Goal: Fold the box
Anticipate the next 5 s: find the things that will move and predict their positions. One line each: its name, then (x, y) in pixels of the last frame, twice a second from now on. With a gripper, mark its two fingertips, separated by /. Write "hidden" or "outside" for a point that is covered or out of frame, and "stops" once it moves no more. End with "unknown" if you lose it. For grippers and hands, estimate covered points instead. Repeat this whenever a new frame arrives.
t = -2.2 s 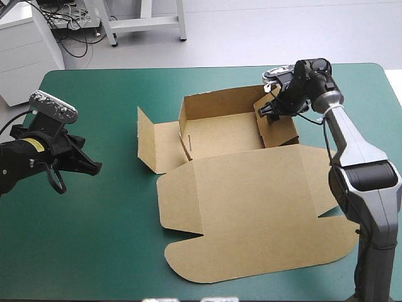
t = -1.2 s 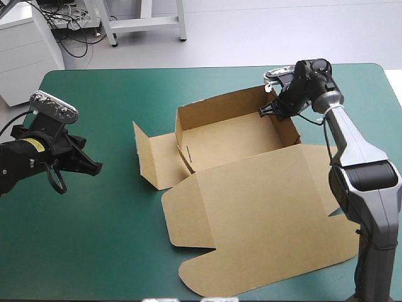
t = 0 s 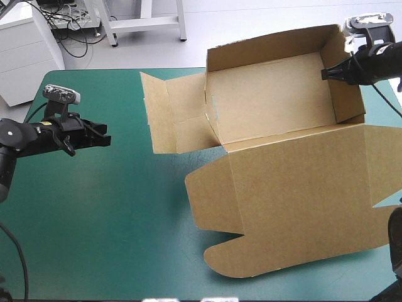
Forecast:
brown cardboard box: (286, 152) (277, 152) (269, 154) (272, 149) (270, 144) (258, 138) (248, 129) (243, 126) (239, 133) (235, 143) (230, 152)
left gripper: (110, 141)/(108, 137) (135, 127)/(134, 123) (158, 120)/(158, 116) (173, 115)/(173, 111) (178, 108)/(177, 103) (177, 102)/(177, 98) (183, 90)/(182, 85) (186, 88)/(184, 82) (182, 92)/(177, 87) (177, 97)/(169, 94) (172, 101)/(161, 101)
right gripper: (339, 77)/(346, 75) (333, 76)/(340, 74) (323, 78)/(330, 76) (320, 74)/(327, 72) (309, 74)/(316, 72) (296, 72)/(303, 70) (288, 70)/(295, 68) (285, 68)/(292, 67) (282, 72)/(289, 71) (279, 79)/(287, 78) (277, 85)/(284, 84)

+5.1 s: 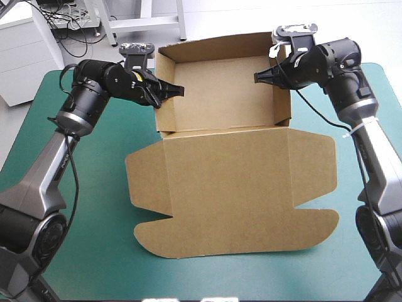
brown cardboard box: (229, 155) (228, 176) (227, 196) (226, 195) (226, 195) (226, 195) (229, 194) (254, 186) (279, 178) (306, 171) (332, 172)
left gripper: (171, 103)/(159, 103) (175, 120)/(164, 120) (179, 137)/(168, 136) (177, 124)/(155, 121) (157, 124)/(141, 117) (131, 196)/(120, 184) (113, 246)/(107, 237) (109, 247)/(104, 239) (105, 247)/(102, 241) stops
right gripper: (276, 87)/(283, 86) (269, 108)/(277, 107) (262, 127)/(271, 126) (255, 118)/(283, 114) (257, 110)/(288, 106) (254, 116)/(284, 113) (255, 127)/(282, 123) (285, 119)/(305, 116) (315, 111)/(328, 110) (349, 106)/(356, 105) (387, 110)/(393, 110)

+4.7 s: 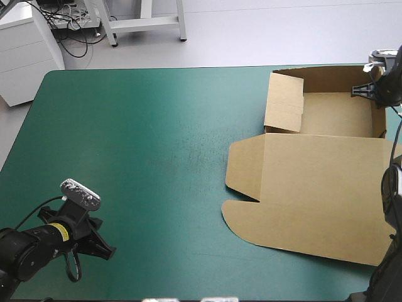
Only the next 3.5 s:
brown cardboard box: (323, 170) (340, 174) (349, 176) stops
left gripper: (104, 246)/(100, 241) (104, 246)/(100, 241) (104, 246)/(100, 241) (104, 246)/(101, 241) (104, 243)/(101, 238) (105, 240)/(102, 235) (107, 243)/(104, 238) (106, 258)/(104, 253)
right gripper: (375, 107)/(383, 107) (397, 113)/(401, 114) (401, 116)/(401, 117) (394, 106)/(401, 111) (352, 122)/(367, 122) (310, 149)/(319, 146) (305, 195)/(307, 190) (316, 246)/(319, 241)

